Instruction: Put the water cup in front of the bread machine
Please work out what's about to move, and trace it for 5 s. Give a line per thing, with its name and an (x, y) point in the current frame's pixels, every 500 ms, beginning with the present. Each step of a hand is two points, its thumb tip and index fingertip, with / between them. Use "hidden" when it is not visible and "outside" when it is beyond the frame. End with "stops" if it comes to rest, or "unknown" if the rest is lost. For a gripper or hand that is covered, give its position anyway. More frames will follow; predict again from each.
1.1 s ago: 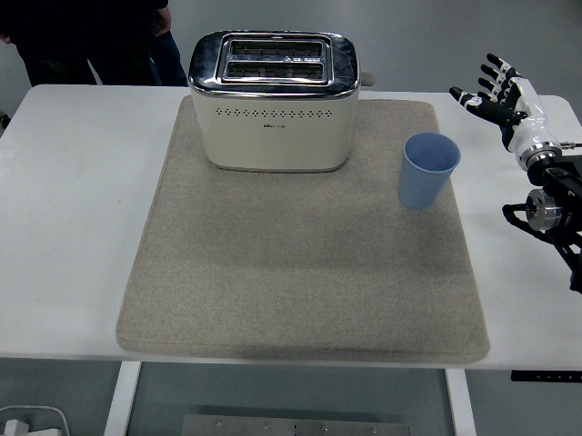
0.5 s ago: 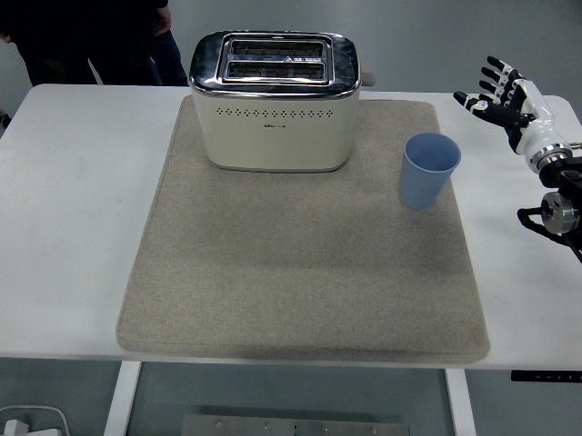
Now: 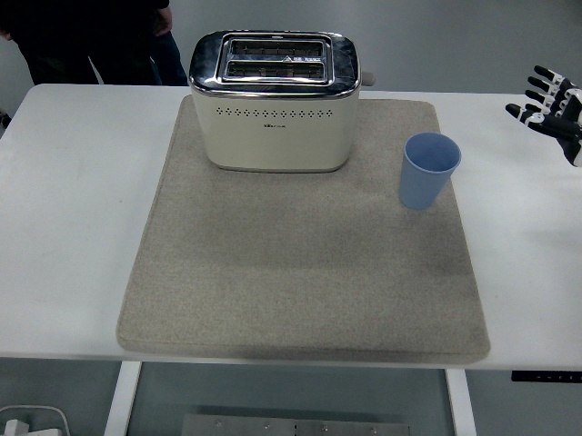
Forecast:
blue plastic cup: (427, 169) (427, 169) (427, 169) (427, 168) (423, 166) (422, 165) (422, 161) (405, 160) (356, 167) (287, 169) (269, 173)
black and white robot hand: (507, 107)/(536, 67) (520, 180)/(532, 123) (471, 205)/(482, 148) (432, 192)/(443, 138) (414, 187)/(432, 138) (409, 184)/(426, 133) (409, 177)/(424, 125) (392, 176)/(409, 126) (344, 184)/(362, 129) (275, 187)/(292, 129) (257, 192)/(273, 135)

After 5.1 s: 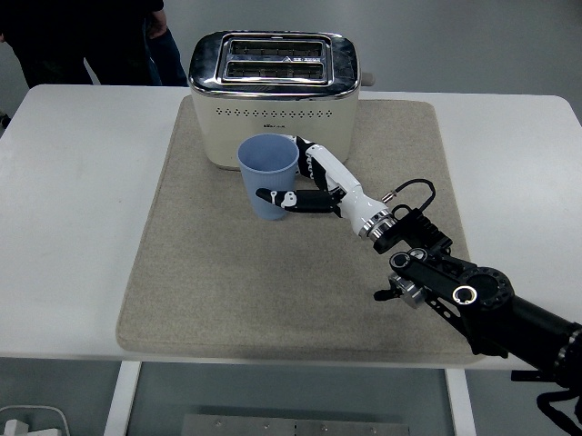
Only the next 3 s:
blue plastic cup: (268, 174) (271, 176) (271, 180) (272, 185) (278, 185) stops
black and white robot hand: (256, 193)/(272, 136) (259, 195)/(275, 138) (260, 203)/(267, 143) (254, 202)/(263, 134) (296, 190)/(304, 124) (380, 156)/(397, 98) (413, 106)/(442, 59)

